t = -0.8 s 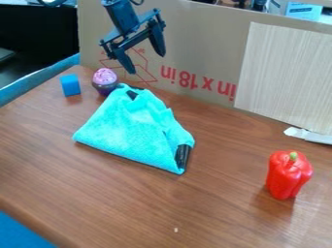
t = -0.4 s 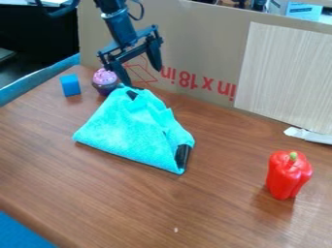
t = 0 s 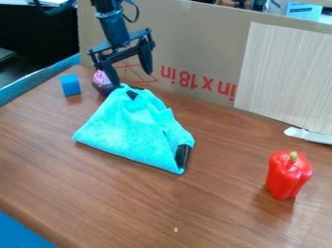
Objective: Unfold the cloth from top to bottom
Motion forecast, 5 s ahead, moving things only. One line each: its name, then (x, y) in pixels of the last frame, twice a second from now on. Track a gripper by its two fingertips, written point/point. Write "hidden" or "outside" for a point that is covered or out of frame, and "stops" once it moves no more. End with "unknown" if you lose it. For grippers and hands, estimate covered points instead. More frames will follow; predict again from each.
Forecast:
turquoise cloth: (139, 130) (139, 130) (139, 131) (137, 135) (136, 139) (133, 144) (131, 153) (134, 163) (133, 171) (129, 180) (128, 184)
black robot gripper: (118, 87)/(149, 74) (121, 97)/(152, 86) (124, 105)/(152, 96) (126, 110)/(148, 103) (129, 115)/(143, 109) (129, 136)/(138, 132) (114, 186)/(124, 182) (102, 209)/(113, 207) (90, 233)/(101, 230) (75, 246)/(88, 246) (62, 246)/(82, 246)

